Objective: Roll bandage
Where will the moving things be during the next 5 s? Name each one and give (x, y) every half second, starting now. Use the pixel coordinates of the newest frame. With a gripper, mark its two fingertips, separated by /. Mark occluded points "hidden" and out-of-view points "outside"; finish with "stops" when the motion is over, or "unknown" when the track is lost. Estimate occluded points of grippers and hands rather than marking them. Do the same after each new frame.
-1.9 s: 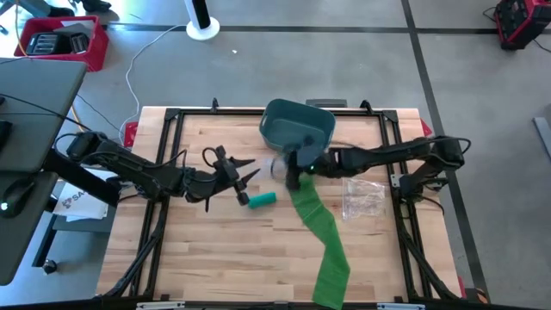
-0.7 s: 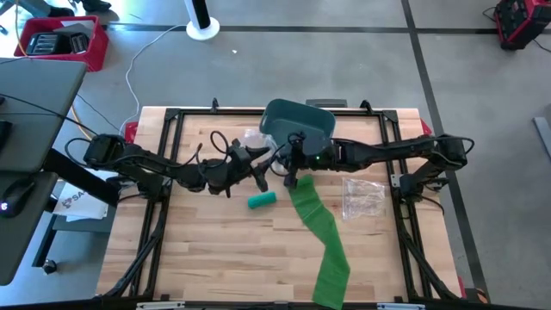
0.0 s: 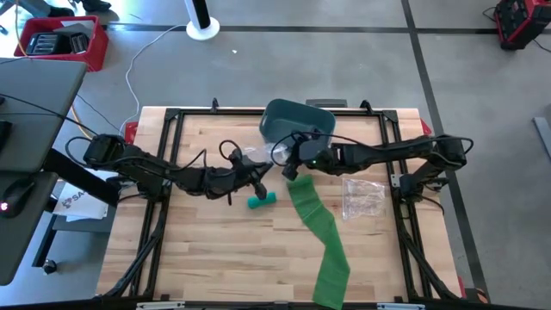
rolled teal bandage: (262, 200) (262, 200) (262, 200) (262, 200) (258, 199) (263, 196) (268, 194) (271, 188) (269, 180) stops
clear zip bag: (262, 156) (260, 161) (219, 177) (215, 175) (226, 173) (235, 172) (245, 171) (252, 173) (255, 177) (258, 179) (261, 180)
robot's left gripper: (272, 164)/(272, 164) (262, 168)/(262, 168) (229, 167)/(229, 167) (230, 178)/(230, 178) (237, 181)/(237, 181) (246, 178)/(246, 178) (254, 172)/(254, 172) (259, 174)/(259, 174) (259, 180)/(259, 180) (262, 181)/(262, 181) (264, 183)/(264, 183)
robot's right gripper: (284, 145)/(284, 145) (273, 156)/(274, 154) (269, 191)/(266, 179) (272, 202)/(268, 192) (271, 204)/(268, 198) (280, 194)/(280, 194) (285, 190)/(285, 190) (282, 197)/(282, 197) (284, 183)/(284, 183) (290, 185)/(290, 185) (283, 191)/(283, 191)

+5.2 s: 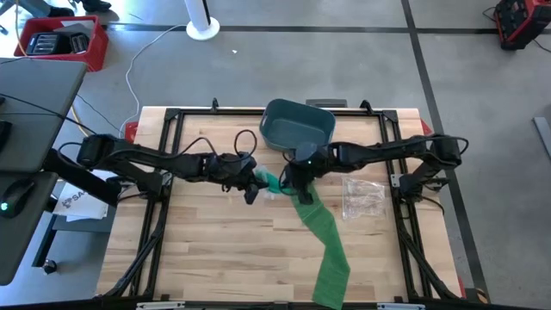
rolled teal bandage: (268, 181) (263, 176) (260, 179) (259, 185) (259, 190) (258, 195) (257, 196) (261, 183) (274, 186) (284, 192) (287, 188)
clear zip bag: (262, 181) (261, 179) (261, 181) (260, 186) (259, 190) (258, 194) (258, 195) (262, 184) (277, 186) (286, 190) (288, 187)
robot's left gripper: (268, 184)/(268, 184) (270, 185)/(270, 185) (268, 185)/(268, 185) (263, 200)/(263, 200) (259, 196)/(259, 196) (259, 197)/(259, 197) (260, 197)/(260, 197) (249, 190)/(250, 193) (256, 179)/(256, 185) (261, 178)/(263, 187) (266, 180)/(268, 189)
robot's right gripper: (280, 188)/(280, 188) (266, 176)/(266, 176) (271, 180)/(272, 171) (287, 202)/(282, 191) (275, 192)/(271, 181) (267, 185)/(262, 174) (268, 198)/(263, 190) (274, 192)/(274, 191) (287, 180)/(287, 180) (303, 179)/(303, 179) (302, 178)/(302, 178)

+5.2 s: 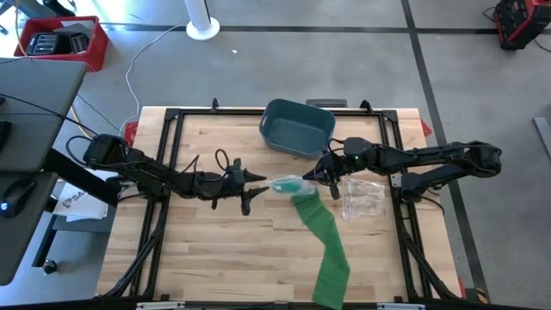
rolled teal bandage: (288, 186) (280, 187) (272, 188) (267, 188) (271, 186) (275, 183) (277, 185) (279, 191) stops
clear zip bag: (289, 185) (282, 185) (275, 185) (269, 185) (274, 183) (278, 182) (279, 183) stops
robot's left gripper: (266, 178)/(268, 187) (266, 182)/(266, 183) (250, 176)/(250, 176) (256, 176)/(256, 176) (251, 178)/(252, 184) (253, 176)/(257, 187) (261, 179)/(263, 190) (260, 197)/(260, 197) (244, 194)/(244, 195) (250, 173)/(251, 183) (267, 174)/(269, 181)
robot's right gripper: (302, 178)/(302, 178) (302, 178)/(302, 178) (293, 175)/(293, 165) (277, 187)/(275, 177) (283, 180)/(282, 179) (288, 180)/(288, 179) stops

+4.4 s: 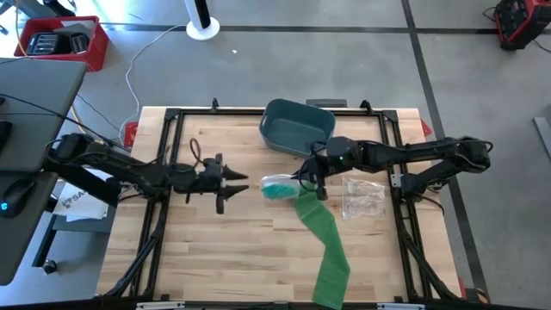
robot's left gripper: (248, 177)/(249, 186) (265, 174)/(267, 183) (264, 177)/(265, 181) (264, 178)/(264, 180) (264, 178)/(264, 178) (262, 179)/(262, 179) (261, 179)/(261, 179) (261, 179)/(261, 179) (261, 182)/(261, 182) (260, 187)/(260, 187) (258, 187)/(258, 187)
robot's right gripper: (290, 178)/(290, 178) (290, 177)/(290, 177) (291, 178)/(291, 178) (291, 178)/(291, 178) (291, 176)/(291, 176) (285, 177)/(284, 166) (293, 176)/(292, 165) (270, 184)/(269, 172) (260, 187)/(259, 181) (264, 185)/(264, 184) (274, 184)/(274, 183)

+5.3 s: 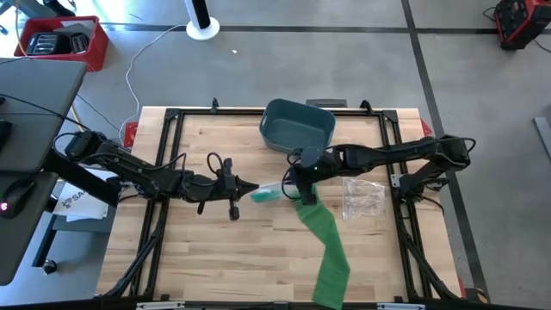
rolled teal bandage: (267, 195) (268, 196) (269, 196) (272, 191) (284, 160) (304, 137) (316, 133) (316, 130) (318, 139) stops
clear zip bag: (272, 192) (273, 193) (273, 193) (275, 188) (286, 153) (307, 128) (320, 125) (321, 124) (322, 133) stops
robot's left gripper: (258, 187)/(258, 187) (258, 187)/(258, 187) (258, 187)/(258, 187) (259, 186)/(259, 186) (253, 169)/(255, 174) (252, 169)/(254, 174) (254, 168)/(256, 173) (254, 166)/(256, 171) (254, 161)/(257, 165) stops
robot's right gripper: (286, 182)/(286, 181) (303, 184)/(302, 182) (301, 185)/(299, 176) (283, 190)/(281, 183) (296, 135)/(296, 135) (317, 122)/(317, 122) (325, 122)/(326, 122) (339, 124)/(346, 119) (332, 131)/(338, 125) (325, 133)/(330, 129) (339, 141)/(344, 136)

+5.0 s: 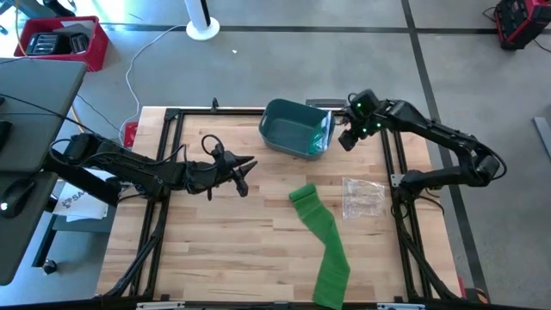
rolled teal bandage: (317, 140) (302, 138) (304, 134) (303, 135) (303, 127) (302, 127) (305, 128) stops
clear zip bag: (321, 134) (307, 132) (307, 129) (307, 129) (306, 121) (305, 121) (309, 122) stops
dark teal plastic bin: (297, 128) (285, 127) (282, 125) (282, 125) (280, 124) (280, 126) (283, 124) stops
robot's left gripper: (254, 157)/(257, 161) (254, 157)/(257, 161) (254, 157)/(257, 161) (254, 157)/(257, 161) (254, 157)/(257, 161) (261, 167)/(263, 171) (255, 146)/(258, 150) (253, 139)/(256, 142) (256, 164)/(259, 168) (275, 191)/(276, 195) (283, 197)/(284, 201)
robot's right gripper: (339, 141)/(344, 136) (321, 132)/(326, 126) (327, 118)/(332, 112) (317, 165)/(318, 157) (313, 141)/(317, 133) (313, 154)/(316, 145) (314, 164)/(316, 155) (316, 167)/(318, 158) (325, 199)/(323, 191) (320, 194)/(321, 187) (313, 195)/(313, 188)

